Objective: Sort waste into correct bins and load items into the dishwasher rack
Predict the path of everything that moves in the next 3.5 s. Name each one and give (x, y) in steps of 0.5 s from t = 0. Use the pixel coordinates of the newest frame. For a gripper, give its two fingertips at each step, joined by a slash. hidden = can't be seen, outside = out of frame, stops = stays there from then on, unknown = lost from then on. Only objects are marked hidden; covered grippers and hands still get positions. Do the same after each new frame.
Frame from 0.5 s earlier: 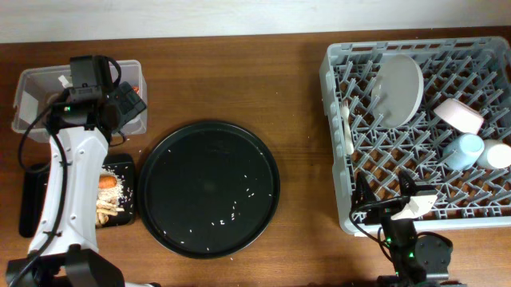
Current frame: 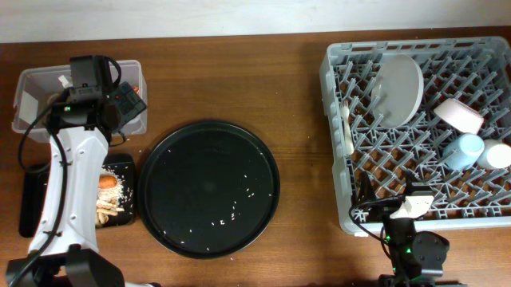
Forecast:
robot's left gripper: (96, 127)/(131, 102) (96, 127)/(131, 102) (96, 149)/(133, 125) (111, 171)/(153, 159) (124, 179)/(165, 175) (122, 183)/(166, 180) stops

